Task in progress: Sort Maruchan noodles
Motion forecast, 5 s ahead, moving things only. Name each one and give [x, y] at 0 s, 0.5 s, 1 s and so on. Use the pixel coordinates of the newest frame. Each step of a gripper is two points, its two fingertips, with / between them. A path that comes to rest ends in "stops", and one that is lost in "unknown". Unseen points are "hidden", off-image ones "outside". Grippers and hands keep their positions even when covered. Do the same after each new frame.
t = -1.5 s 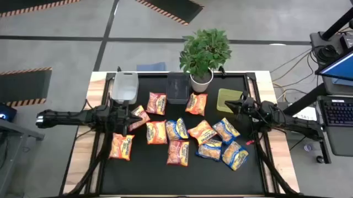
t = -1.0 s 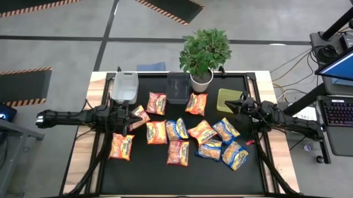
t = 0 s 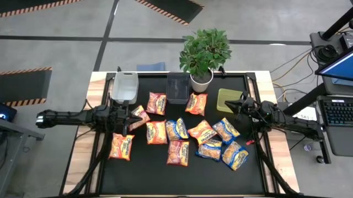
left gripper: [142, 119]/[142, 118] [142, 119]/[142, 118] [142, 119]/[142, 118] [140, 115]/[140, 114] [136, 109]/[136, 107] [136, 108]/[136, 106] [148, 101]/[148, 99] [154, 108]/[154, 106] [142, 125]/[146, 112] [133, 130]/[136, 112] [133, 130]/[136, 112]
right gripper: [225, 102]/[224, 103] [225, 102]/[224, 103] [225, 102]/[224, 103] [225, 102]/[224, 103] [225, 100]/[224, 101] [224, 94]/[224, 96] [220, 90]/[219, 92] [217, 89]/[217, 91] stops

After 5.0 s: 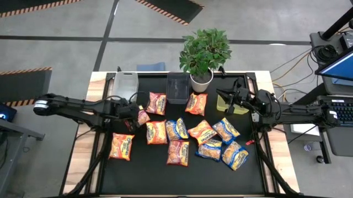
dark red ramen packet: [137, 118] [137, 118] [137, 118] [137, 118] [130, 103] [123, 87] [116, 71] [120, 79] [122, 83] [125, 84] [129, 85]
left gripper: [133, 130]/[136, 112] [135, 129]/[136, 113] [136, 127]/[136, 115] [137, 125]/[137, 116] [131, 110]/[130, 102] [126, 94]/[122, 87] [120, 78]/[115, 73] [124, 84]/[118, 79] [127, 87]/[121, 83] [130, 88]/[124, 84] [135, 90]/[128, 85]

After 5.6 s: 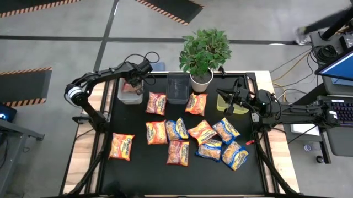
orange ramen packet: [196, 104] [196, 104] [196, 104] [196, 104] [196, 104] [196, 104] [196, 104] [196, 104] [194, 109] [192, 113] [192, 114]
left gripper: [138, 92]/[127, 84] [139, 93]/[126, 83] [138, 92]/[125, 82] [139, 97]/[128, 85] [154, 108]/[150, 94] [163, 109]/[162, 105] [167, 109]/[167, 107] [170, 110]/[170, 108] [171, 110]/[171, 108] [174, 112]/[174, 111] [181, 119]/[182, 117]
right gripper: [216, 90]/[216, 91] [216, 90]/[216, 91] [216, 90]/[216, 91] [216, 91]/[215, 92] [213, 97]/[213, 99] [207, 102]/[207, 104] [202, 102]/[203, 107] [199, 100]/[199, 111] [196, 102]/[198, 116] [196, 105]/[198, 120] [198, 106]/[200, 121]

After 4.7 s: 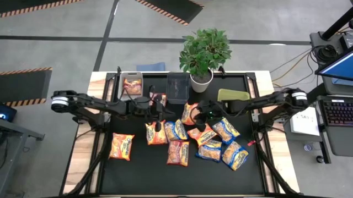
left gripper: [175, 114]/[175, 113] [185, 122]/[186, 120] [187, 124]/[188, 122] [185, 122]/[186, 120] [185, 121]/[186, 119] [186, 119]/[186, 117] [186, 119]/[186, 117] [185, 119]/[186, 117] [184, 119]/[185, 117] [182, 118]/[183, 116] [180, 117]/[181, 115]
right gripper: [196, 106]/[199, 121] [200, 106]/[201, 121] [200, 105]/[201, 120] [198, 105]/[200, 119] [196, 105]/[199, 119] [195, 105]/[199, 119] [193, 105]/[198, 119] [191, 106]/[196, 119] [191, 107]/[196, 118] [192, 106]/[196, 116] [193, 106]/[196, 114]

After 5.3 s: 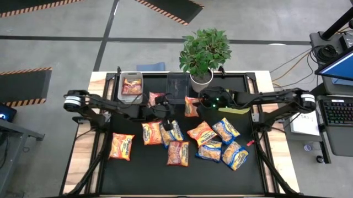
orange ramen packet: [194, 107] [207, 98] [236, 86] [245, 85] [247, 87] [246, 89] [246, 89] [247, 89] [247, 90] [245, 94] [245, 97]
left gripper: [175, 114]/[175, 112] [169, 107]/[169, 105] [168, 106]/[168, 105] [166, 106]/[166, 105] stops
right gripper: [194, 103]/[197, 109] [208, 95]/[210, 101] [237, 87]/[239, 90] [244, 87]/[247, 89] [245, 89]/[249, 91] [245, 91]/[249, 92] [245, 90]/[249, 92] [245, 89]/[249, 91] [245, 91]/[249, 93] [243, 94]/[247, 96] [242, 96]/[247, 98]

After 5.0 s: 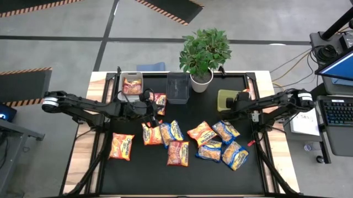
left gripper: [164, 107]/[164, 105] [164, 107]/[164, 105] [164, 107]/[164, 105] [164, 107]/[164, 105] [163, 108]/[163, 106] [160, 111]/[160, 108] [153, 118]/[155, 112] [147, 130]/[151, 118] [145, 134]/[150, 120] [145, 135]/[150, 121] [145, 136]/[149, 122]
right gripper: [242, 96]/[247, 98] [243, 97]/[248, 99] [242, 96]/[249, 100] [241, 94]/[249, 98] [240, 92]/[249, 95] [233, 91]/[243, 93] [222, 93]/[230, 94] [220, 97]/[222, 99] [218, 101]/[219, 103] [216, 103]/[217, 106] [215, 106]/[215, 108]

